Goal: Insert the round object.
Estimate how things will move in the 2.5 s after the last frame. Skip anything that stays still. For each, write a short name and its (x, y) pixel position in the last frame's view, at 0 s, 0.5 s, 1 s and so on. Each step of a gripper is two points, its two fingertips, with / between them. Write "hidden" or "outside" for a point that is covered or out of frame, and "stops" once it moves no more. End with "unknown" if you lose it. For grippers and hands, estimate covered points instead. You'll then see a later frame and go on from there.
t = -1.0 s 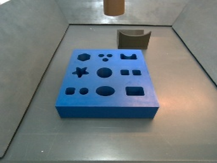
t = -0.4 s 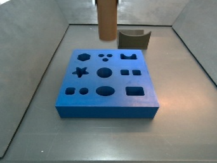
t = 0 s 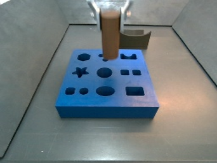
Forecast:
brown cylinder: (111, 35) (108, 45) (104, 54) (105, 60) (106, 66) (106, 69)
robot gripper: (100, 31)/(121, 32) (98, 41)/(118, 43) (94, 50)/(114, 52) (95, 56)/(114, 58) (97, 62)/(115, 64) (97, 66)/(115, 68)

